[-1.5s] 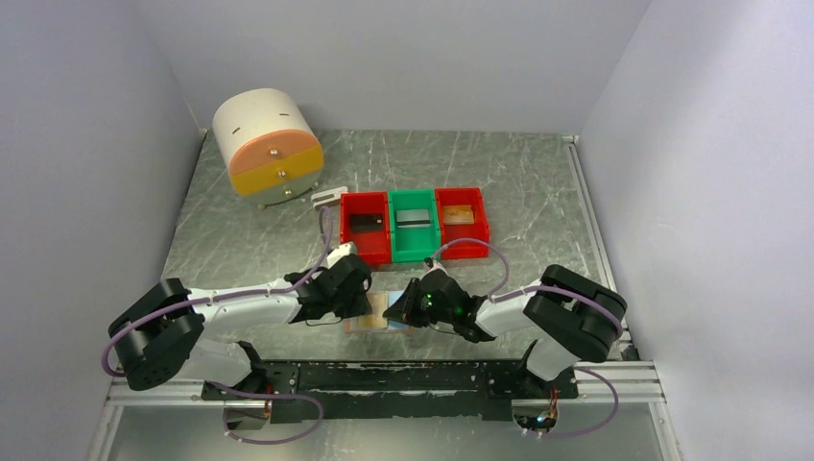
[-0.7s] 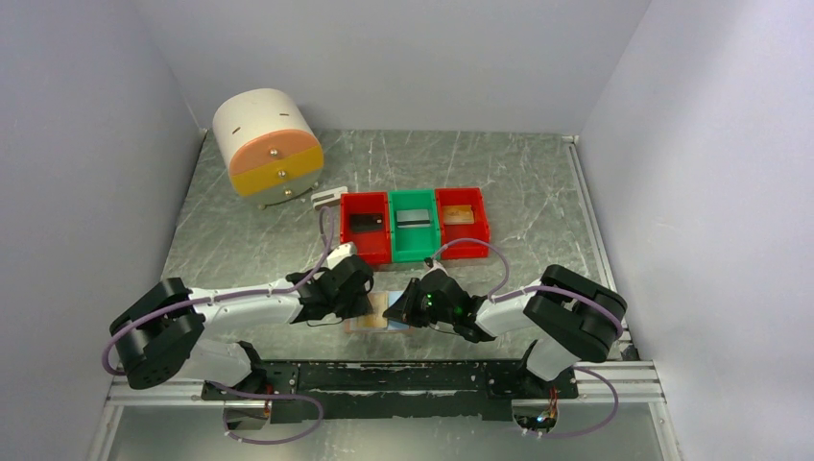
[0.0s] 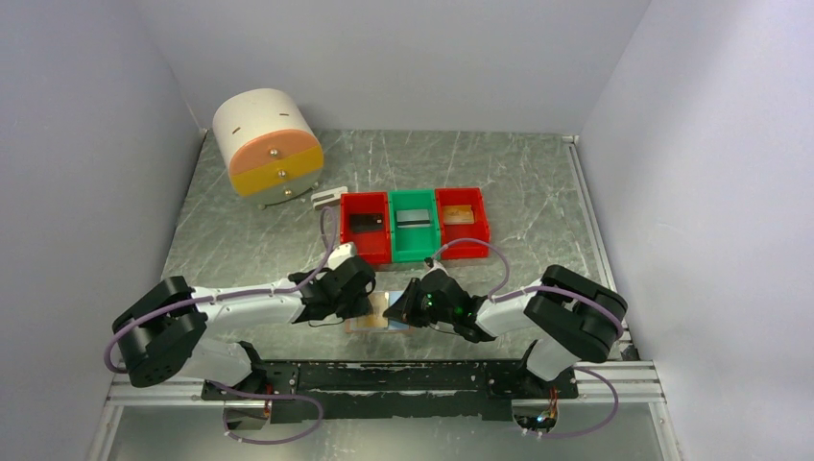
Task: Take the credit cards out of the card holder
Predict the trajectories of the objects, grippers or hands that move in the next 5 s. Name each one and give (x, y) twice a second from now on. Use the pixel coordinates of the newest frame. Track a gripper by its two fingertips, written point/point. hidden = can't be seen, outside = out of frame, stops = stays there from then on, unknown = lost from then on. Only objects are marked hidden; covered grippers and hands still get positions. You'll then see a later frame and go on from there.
gold credit card: (375, 309) (379, 309) (383, 309) (387, 308) (390, 308) (396, 306) (409, 295) (422, 273) (439, 239) hidden hidden
robot's left gripper: (363, 310)/(370, 308) (363, 310)/(370, 308) (363, 310)/(370, 308) (363, 310)/(370, 308) (363, 310)/(369, 308) (359, 311)/(367, 309) (353, 311)/(366, 309) (335, 303)/(365, 300) (307, 275)/(339, 268) (292, 259)/(330, 254) (286, 262)/(324, 259)
robot's right gripper: (385, 313)/(387, 314) (393, 311)/(396, 312) (386, 312)/(387, 313) (396, 312)/(397, 313) (390, 308)/(393, 310) (400, 307)/(401, 307) (413, 298)/(414, 298) (427, 275)/(427, 275) (454, 227)/(454, 227) (467, 219)/(467, 219) (462, 216)/(462, 215)

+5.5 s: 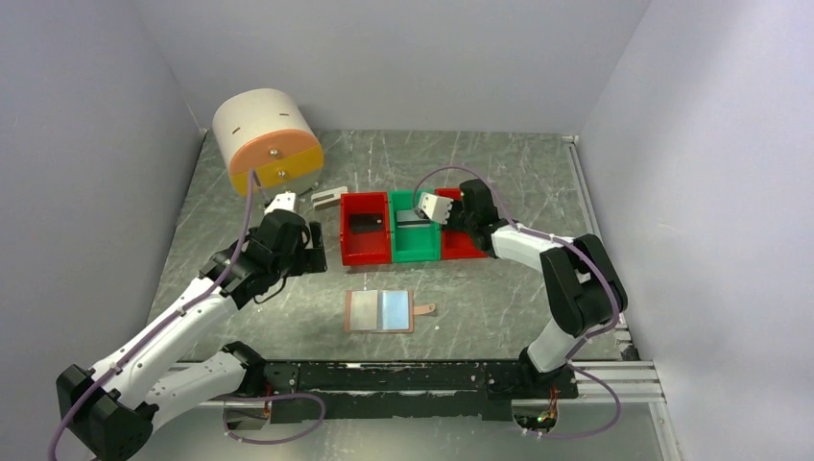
robot's left gripper: (284, 259)/(323, 256) (285, 261)/(324, 258) (285, 261)/(324, 259) (286, 262)/(324, 260) (287, 262)/(325, 260) (284, 259)/(322, 257) (284, 259)/(322, 257) (284, 259)/(322, 257) (284, 259)/(322, 257) (268, 257)/(307, 249) (261, 257)/(301, 247)
robot's right gripper: (459, 211)/(459, 211) (458, 212)/(459, 210) (459, 218)/(461, 209) (461, 219)/(464, 207) (456, 207)/(469, 189) (437, 215)/(468, 214) (423, 240)/(450, 243) (416, 243)/(442, 244) (419, 236)/(448, 236) (381, 286)/(413, 279) (364, 310)/(390, 302)

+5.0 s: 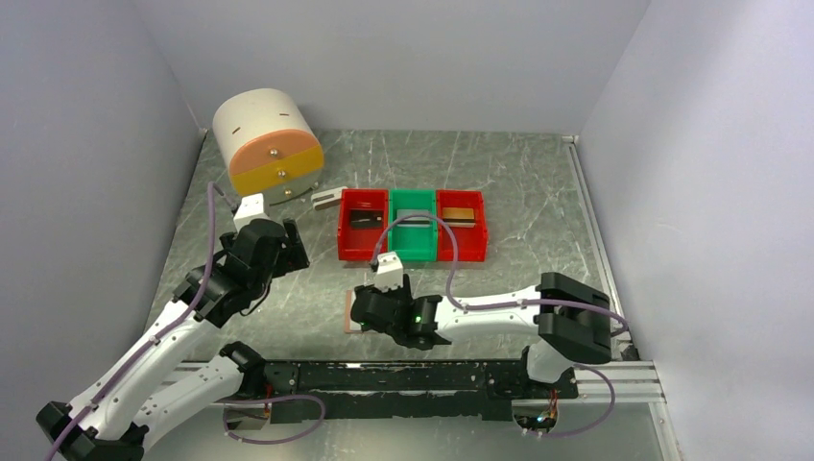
robot's left gripper: (261, 257)/(301, 247) (260, 258)/(299, 248) (260, 258)/(300, 248) (260, 258)/(300, 249) (264, 260)/(303, 251) (300, 270)/(335, 265) (344, 299)/(369, 294) (358, 312)/(375, 307) (362, 313)/(364, 312) (369, 311)/(371, 310) (390, 315)/(396, 315)
robot's right gripper: (364, 310)/(391, 302) (351, 312)/(376, 305) (355, 313)/(376, 307) (359, 310)/(371, 307) (367, 306)/(371, 305) (372, 304)/(374, 304) (374, 304)/(375, 305) (373, 305)/(375, 305) (372, 305)/(375, 306) (381, 303)/(390, 304) (410, 296)/(422, 298)

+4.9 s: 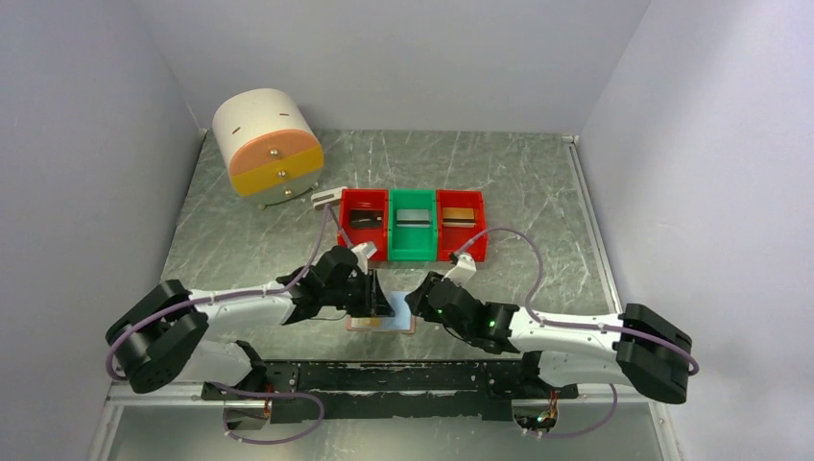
robot's left gripper: (388, 314)/(394, 314) (392, 320)/(407, 320) (389, 307)/(409, 307) (384, 298)/(404, 297) (336, 283)/(367, 275) (322, 302)/(345, 292) (339, 303)/(354, 297) (352, 304)/(364, 299) (358, 311)/(365, 309) stops
robot's right gripper: (407, 296)/(419, 299) (419, 296)/(431, 299) (421, 294)/(434, 298) (425, 293)/(442, 300) (409, 292)/(434, 297) (374, 301)/(394, 302) (380, 308)/(391, 310) stops

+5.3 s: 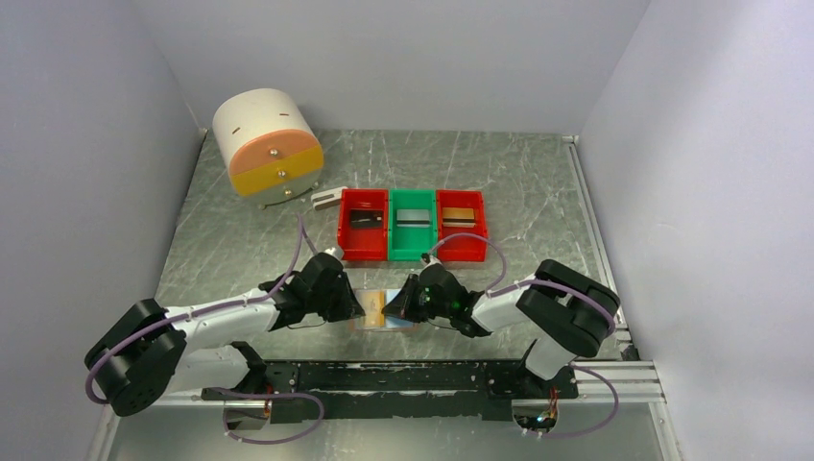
gold credit card: (375, 308) (379, 308) (378, 308) (378, 308) (378, 308) (379, 308) (378, 308) (378, 308) (379, 308) (388, 307) (394, 305)
robot's right gripper: (383, 310)/(384, 311) (392, 307)/(393, 308) (382, 307)/(388, 309) (384, 305)/(389, 307) (385, 307)/(386, 308) (389, 308)/(391, 309) (383, 306)/(388, 308) (382, 307)/(385, 308) (385, 308)/(386, 308) (395, 305)/(396, 305) (399, 304)/(399, 304)

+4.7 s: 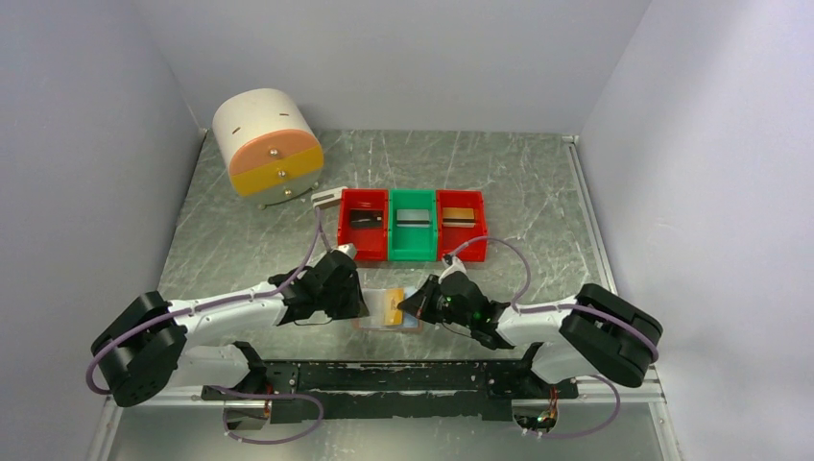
gold credit card: (393, 307) (394, 303) (407, 278) hidden hidden hidden hidden hidden hidden hidden hidden
robot's left gripper: (362, 313)/(368, 313) (360, 313)/(368, 312) (351, 303)/(364, 301) (322, 283)/(354, 277) (317, 294)/(350, 287) (316, 297)/(349, 289) (312, 300)/(346, 293) (309, 303)/(343, 295) stops
robot's right gripper: (400, 305)/(400, 305) (400, 300)/(400, 300) (412, 280)/(413, 280) (439, 247)/(440, 246) (462, 212)/(462, 211) (460, 221)/(460, 220) (460, 221)/(460, 221) (456, 219)/(456, 219) (458, 225)/(460, 218) (460, 225)/(463, 214) (457, 223)/(463, 208)

